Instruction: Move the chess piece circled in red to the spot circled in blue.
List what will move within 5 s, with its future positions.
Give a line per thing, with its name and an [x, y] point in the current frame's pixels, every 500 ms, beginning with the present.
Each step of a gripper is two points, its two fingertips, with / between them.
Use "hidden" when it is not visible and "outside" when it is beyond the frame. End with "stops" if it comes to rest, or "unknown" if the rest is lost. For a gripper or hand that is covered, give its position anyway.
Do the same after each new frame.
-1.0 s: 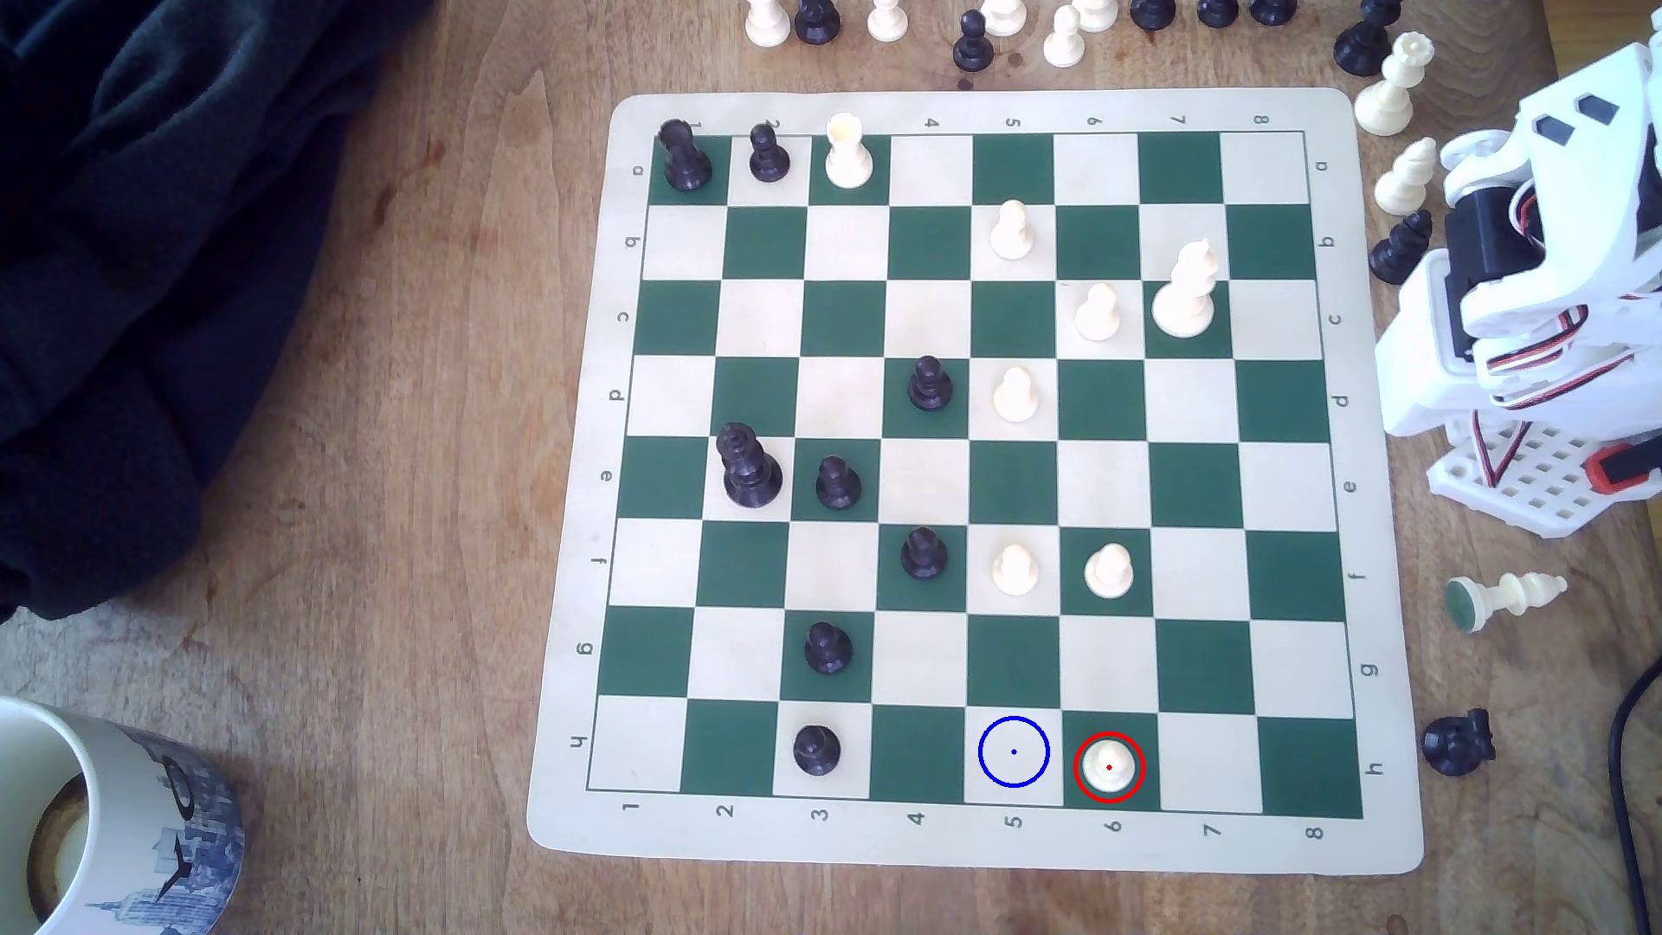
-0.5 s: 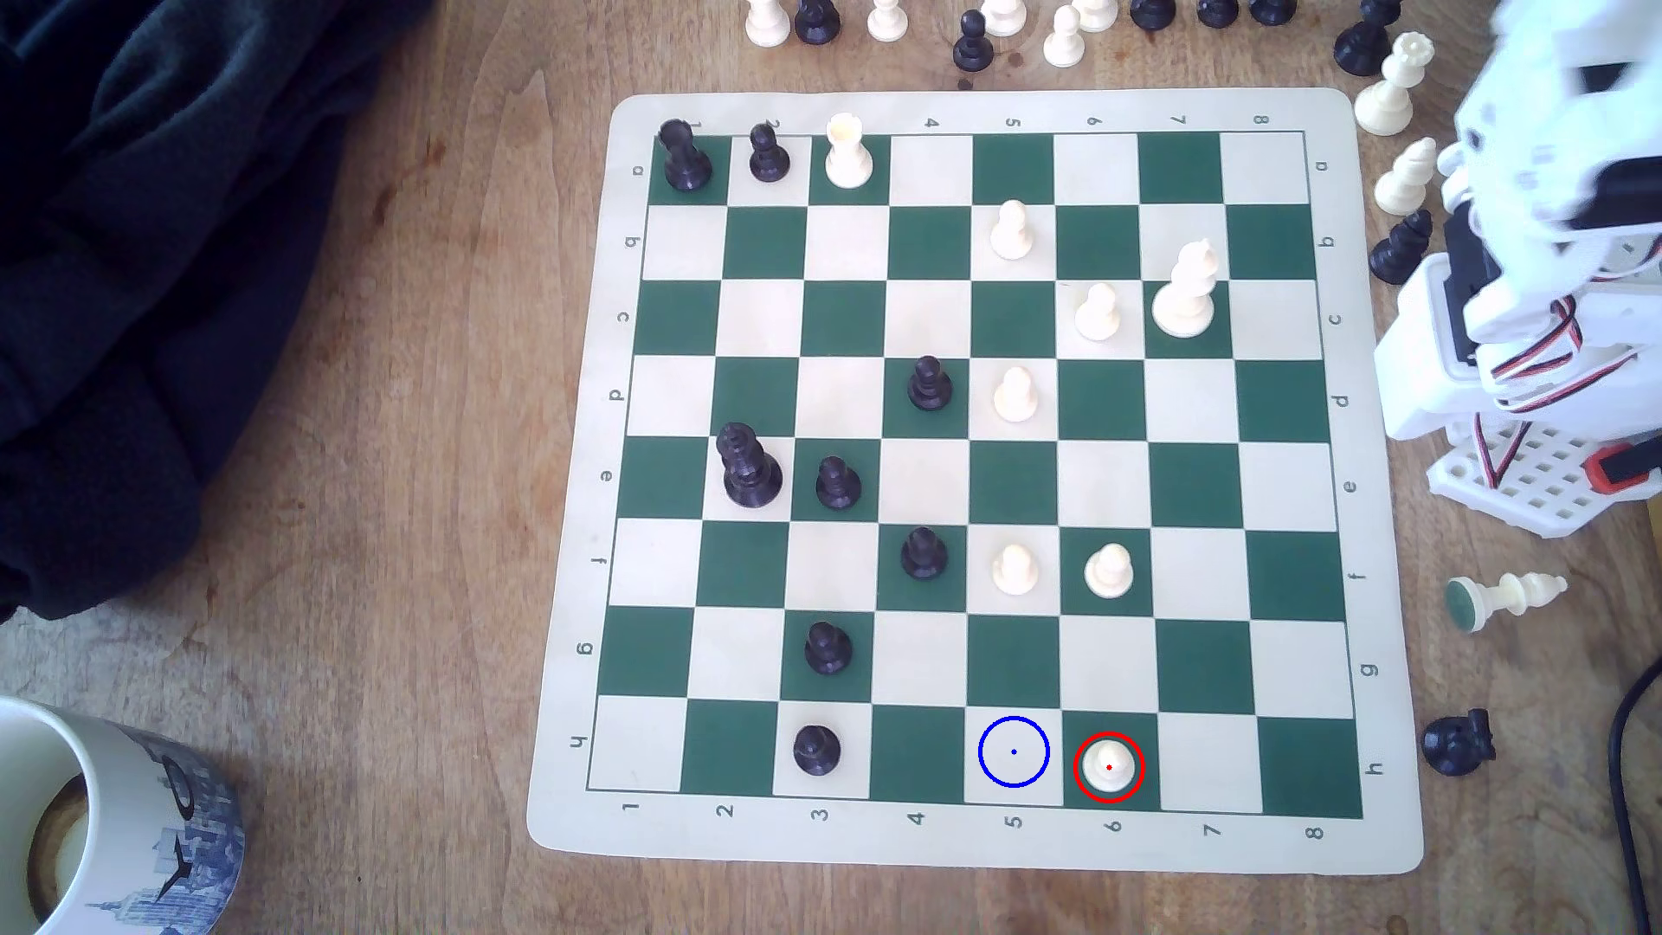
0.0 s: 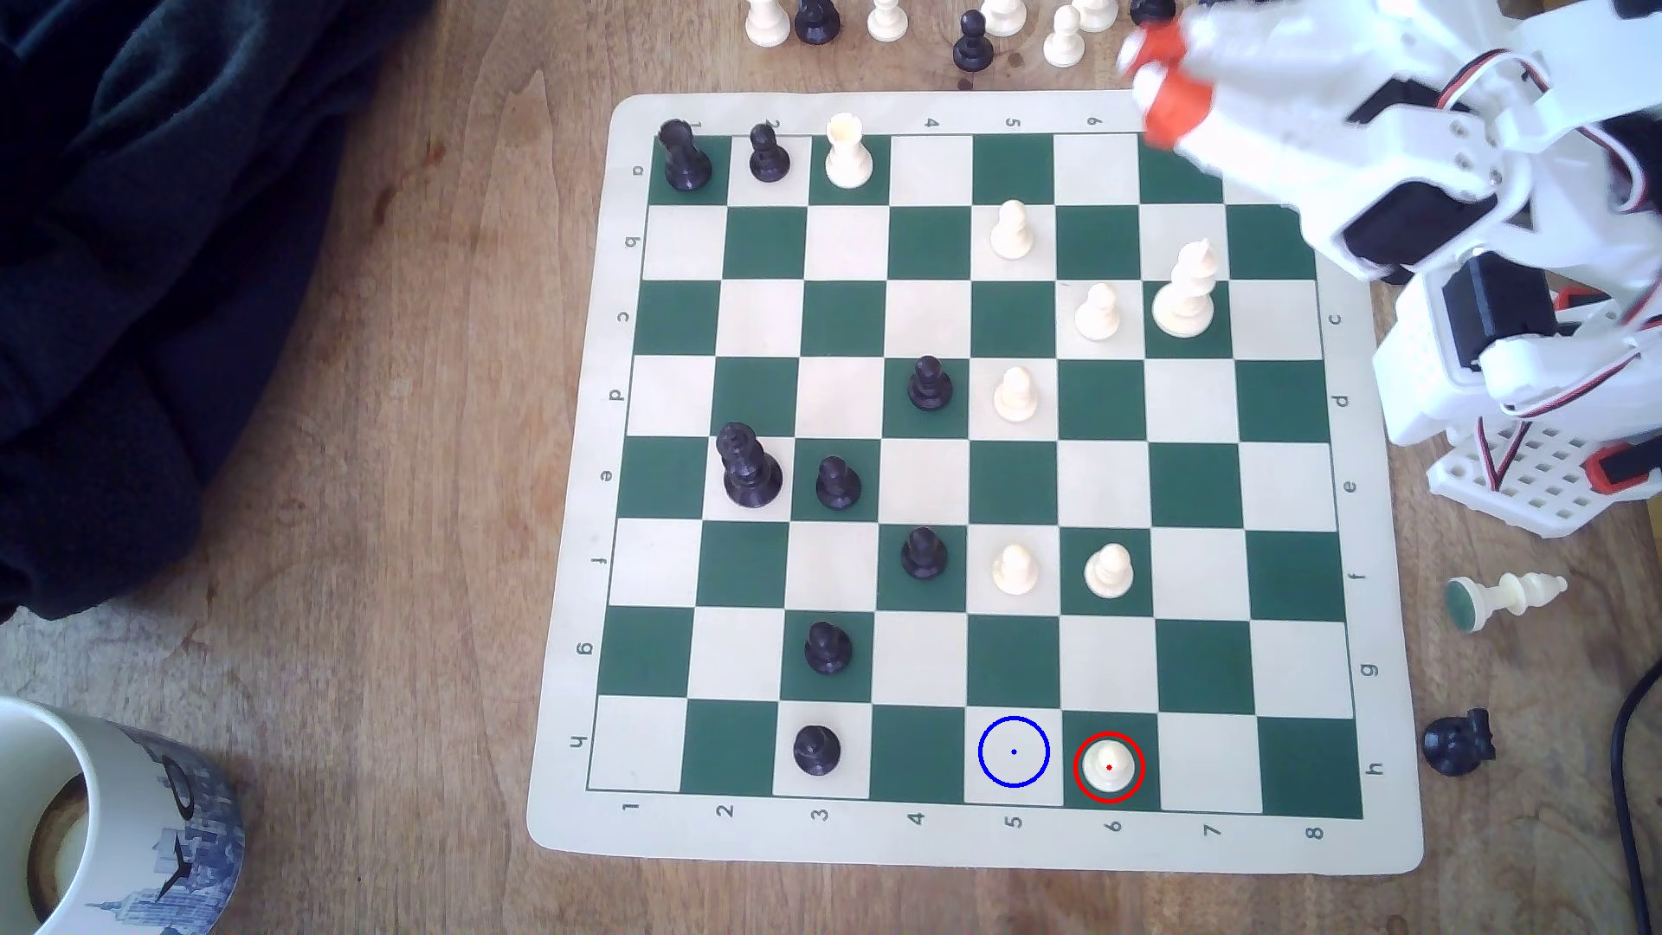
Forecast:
gripper: [1085, 138]/[1087, 136] [1170, 472]/[1169, 472] [1219, 642]/[1195, 665] [1173, 706]/[1141, 734] [1145, 714]/[1108, 745] [1144, 736]/[1109, 766] [1130, 752]/[1103, 775] [1134, 748]/[1101, 776] [1145, 752]/[1132, 764] [1128, 764]/[1116, 775] [1049, 748]/[1036, 757]

